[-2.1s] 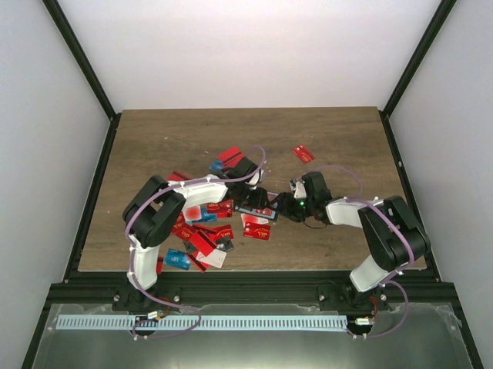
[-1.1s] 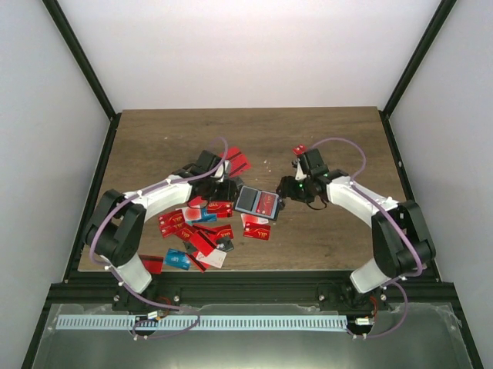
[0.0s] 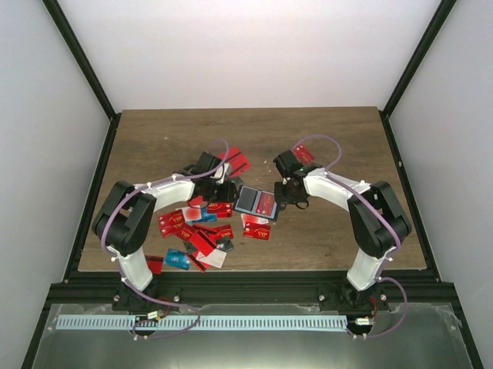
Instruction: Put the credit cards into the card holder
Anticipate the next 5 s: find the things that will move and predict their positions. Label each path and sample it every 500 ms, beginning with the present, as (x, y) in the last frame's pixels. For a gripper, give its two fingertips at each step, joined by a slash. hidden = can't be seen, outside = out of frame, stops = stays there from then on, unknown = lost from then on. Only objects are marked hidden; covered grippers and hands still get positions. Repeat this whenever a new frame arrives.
robot's left gripper: (227, 196)/(238, 196) (235, 195)/(245, 195) (240, 197)/(249, 196) (249, 194)/(257, 193) (236, 192)/(248, 192) (235, 196)/(248, 196) (244, 203)/(254, 202) (246, 200)/(257, 200) (243, 198)/(246, 198) (238, 191)/(241, 192) (236, 193)/(244, 197)
robot's right gripper: (284, 199)/(284, 199) (284, 204)/(285, 204) (281, 204)/(281, 204) (279, 204)/(279, 204) (280, 203)/(280, 203) (274, 207)/(275, 207) (269, 205)/(269, 205) (268, 204)/(268, 205) (266, 205)/(266, 205) (261, 201)/(261, 202) (265, 208)/(265, 208)

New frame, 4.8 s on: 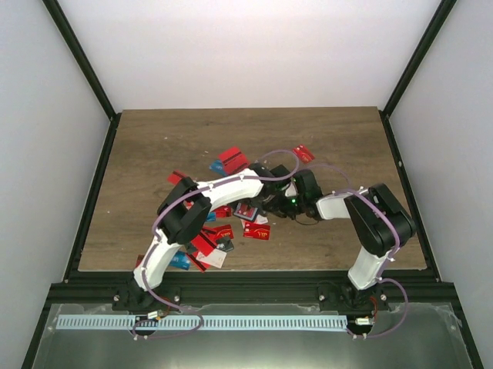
robot's left gripper: (235, 193)/(242, 196) (247, 192)/(259, 195) (231, 178)/(239, 178) (247, 197)/(252, 198) (250, 204)/(255, 205) (251, 204)/(255, 204) (252, 204)/(255, 204) (253, 204)/(256, 205) (250, 204)/(255, 205) (252, 203)/(257, 203) (255, 204)/(260, 203)
robot's right gripper: (264, 208)/(264, 208) (266, 207)/(266, 207) (266, 207)/(267, 207) (267, 207)/(268, 207) (270, 205)/(270, 205) (266, 198)/(266, 199) (261, 197)/(261, 197) (261, 200)/(261, 200) (252, 195)/(260, 199) (254, 196)/(260, 199) (258, 198)/(261, 199)

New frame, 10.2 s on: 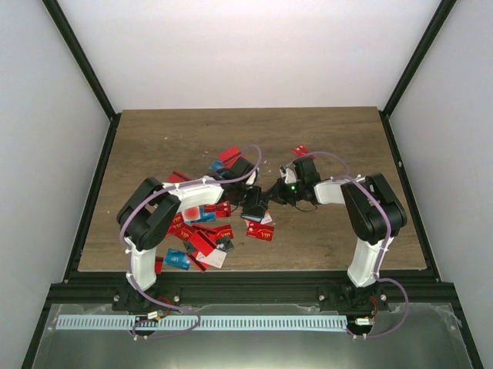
robot's left gripper: (258, 200)/(258, 200) (257, 200)/(257, 200) (258, 201)/(258, 201) (257, 200)/(257, 200) (256, 201)/(256, 201) (256, 201)/(256, 201) (256, 202)/(256, 202) (255, 203)/(255, 203) (253, 205)/(253, 205) (251, 207)/(251, 207) (245, 212)/(249, 212)

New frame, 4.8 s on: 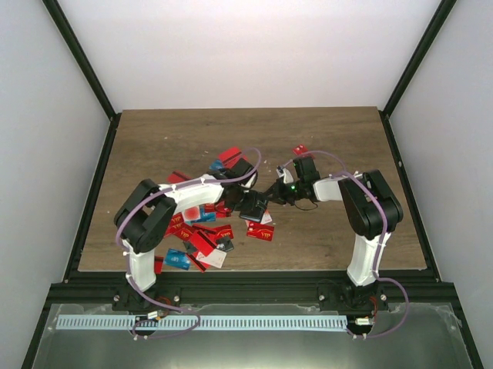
robot's left gripper: (249, 208)/(251, 208) (240, 214)/(246, 215) (245, 204)/(255, 207) (254, 200)/(260, 202) (257, 201)/(259, 201) (259, 202)/(259, 202) (258, 202)/(262, 203) (260, 202)/(262, 203) (258, 202)/(258, 202) stops

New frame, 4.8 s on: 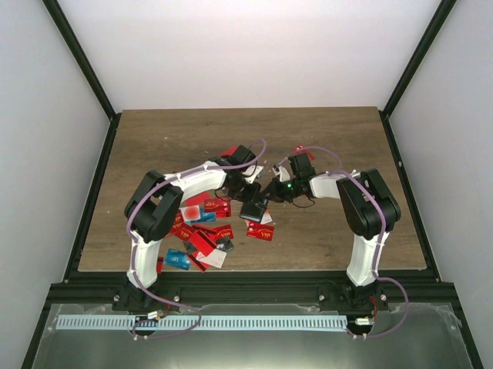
black card holder: (254, 206) (254, 206) (254, 206) (254, 206) (253, 206) (253, 206) (255, 209) (256, 211) (256, 214) (258, 221) (260, 225)
red VIP card: (260, 231) (260, 231) (260, 231) (260, 231) (260, 231) (260, 231) (265, 233) (270, 234) (270, 236) (273, 242) (274, 247)
white card with red spot: (259, 218) (259, 218) (259, 218) (259, 218) (259, 218) (259, 218) (261, 219) hidden hidden hidden (267, 235)
robot's left gripper: (256, 200)/(256, 200) (256, 200)/(256, 200) (255, 200)/(255, 200) (254, 201)/(254, 201) (253, 203)/(253, 203) (253, 205)/(253, 205) (254, 207)/(254, 207) (250, 217)/(250, 217) (253, 218)/(253, 218) (257, 222)/(257, 222) (257, 227)/(257, 227)
robot's right gripper: (260, 196)/(260, 196) (260, 196)/(260, 196) (260, 196)/(260, 196) (260, 196)/(260, 196) (259, 196)/(259, 196) (259, 196)/(259, 196) (259, 197)/(259, 197) (257, 200)/(257, 200) (258, 197)/(258, 197) (267, 192)/(267, 192) (265, 215)/(265, 215)

